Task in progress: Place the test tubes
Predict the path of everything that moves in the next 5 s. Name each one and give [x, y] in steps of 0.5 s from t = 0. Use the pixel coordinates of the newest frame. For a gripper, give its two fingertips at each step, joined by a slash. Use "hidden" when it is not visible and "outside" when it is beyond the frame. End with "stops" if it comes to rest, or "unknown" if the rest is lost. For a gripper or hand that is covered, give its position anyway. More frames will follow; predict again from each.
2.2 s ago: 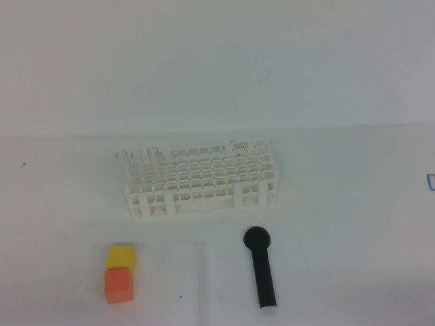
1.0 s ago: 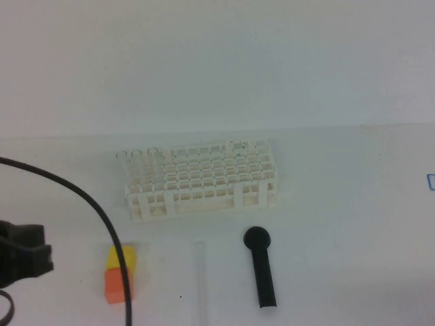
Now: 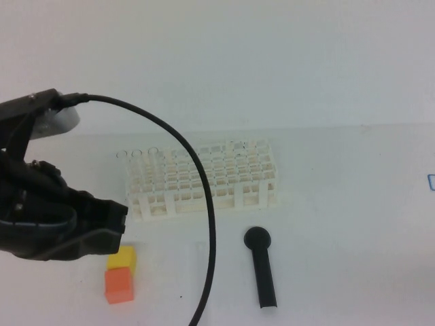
clear glass test tube: [202, 286] [202, 286] [202, 286] [202, 286] [202, 286] [202, 286] [202, 286] [202, 286] [210, 254] [214, 200] [195, 177]
left gripper: [126, 216]/[118, 243] [136, 238]/[122, 272] [146, 260]/[126, 300] [174, 279]/[146, 316] [206, 294]/[170, 325] [220, 302]/[181, 324] [216, 317]/[175, 320] [219, 325]/[179, 325] [212, 293]/[185, 296] [207, 243]/[191, 247] [188, 222]/[189, 227]

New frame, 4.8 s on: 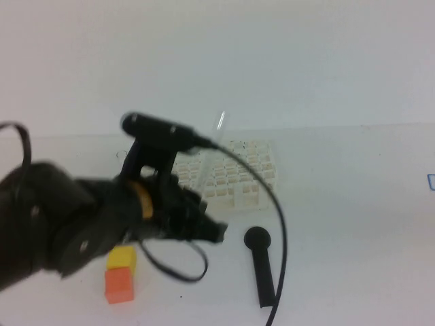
clear glass test tube: [211, 156] [173, 207] [202, 212] [231, 216] [227, 245] [224, 234] [220, 225] [213, 211] [212, 211] [212, 210] [212, 207]
left gripper: [203, 203]/[194, 206] [165, 250]/[181, 259] [193, 249]/[207, 261] [221, 247]/[234, 263] [222, 272]/[231, 293] [221, 263]/[230, 282] [219, 256]/[228, 274] [215, 244]/[225, 261] stops
right gripper: outside outside outside [402, 229]/[398, 240] [386, 229]/[382, 240] [334, 232]/[332, 245] [311, 233]/[308, 253] [297, 175]/[290, 209] [247, 172]/[242, 207] [198, 170]/[195, 206] [187, 168]/[186, 191]

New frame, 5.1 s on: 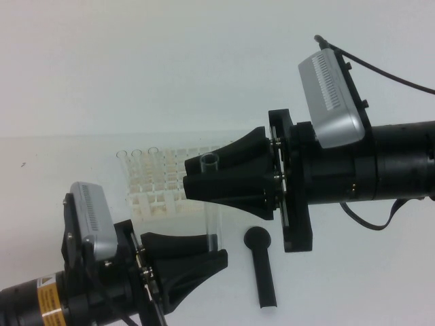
clear glass test tube: [212, 206] [211, 204] [233, 142] [256, 131] [262, 137] [262, 139] [262, 139] [261, 145] [259, 153] [257, 162] [256, 168]
left gripper: [215, 242]/[226, 258] [203, 225]/[226, 249] [209, 232]/[221, 246] [206, 219]/[212, 228] [205, 216]/[210, 224] [204, 217]/[209, 225] [173, 199]/[180, 208] [141, 185]/[151, 197] [107, 198]/[117, 210] [40, 230]/[52, 240] [8, 276]/[19, 284]
right gripper: [187, 168]/[186, 187] [186, 168]/[184, 187] [209, 92]/[205, 116] [229, 83]/[223, 107] [234, 92]/[228, 116] [234, 93]/[228, 117] [234, 93]/[228, 117] [232, 100]/[227, 124] [230, 106]/[225, 130] [228, 113]/[223, 138] [226, 119]/[222, 145]

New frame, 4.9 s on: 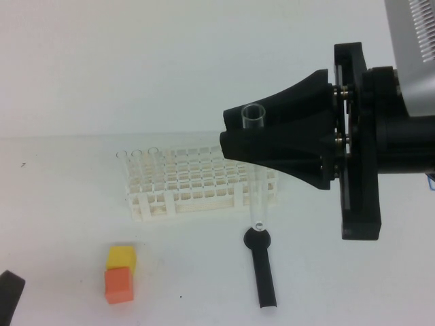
clear glass test tube: [256, 168] [256, 169] [256, 170] [256, 170] [257, 173] [257, 174] [259, 178] [260, 180] [260, 180] [259, 175] [276, 145]
left gripper: [10, 274]/[22, 282] [0, 285]/[7, 291] [1, 303]/[10, 312] outside outside outside outside outside outside outside outside
right gripper: [226, 119]/[222, 145] [226, 119]/[222, 145] [226, 119]/[222, 145] [226, 120]/[222, 145] [226, 123]/[223, 148] [227, 125]/[223, 150] [228, 131]/[225, 156] [228, 134]/[226, 159] [228, 134]/[225, 159] [228, 132]/[224, 154] [251, 104]/[243, 122]

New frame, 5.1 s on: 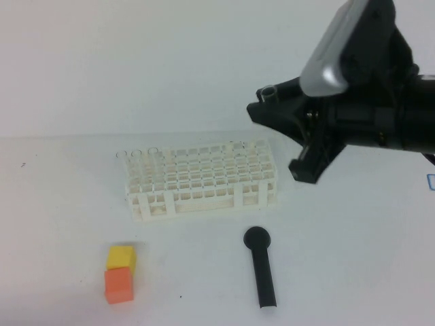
clear glass test tube: [282, 136] [249, 139] [190, 146] [179, 151] [176, 151] [173, 156] [170, 162] [168, 167] [170, 175] stops
right gripper: [259, 96]/[249, 111] [242, 99]/[227, 105] [184, 111]/[170, 118] [173, 116]/[160, 123] [169, 117]/[157, 124] [166, 122]/[154, 129] [162, 129]/[151, 136] [161, 131]/[147, 141] [174, 116]/[150, 131] [226, 97]/[206, 106] [321, 85]/[309, 95]

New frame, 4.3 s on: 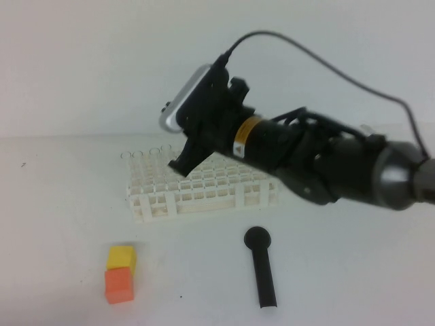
right gripper: [188, 102]/[164, 111] [283, 90]/[268, 99] [378, 78]/[371, 88] outside outside outside outside outside outside outside outside

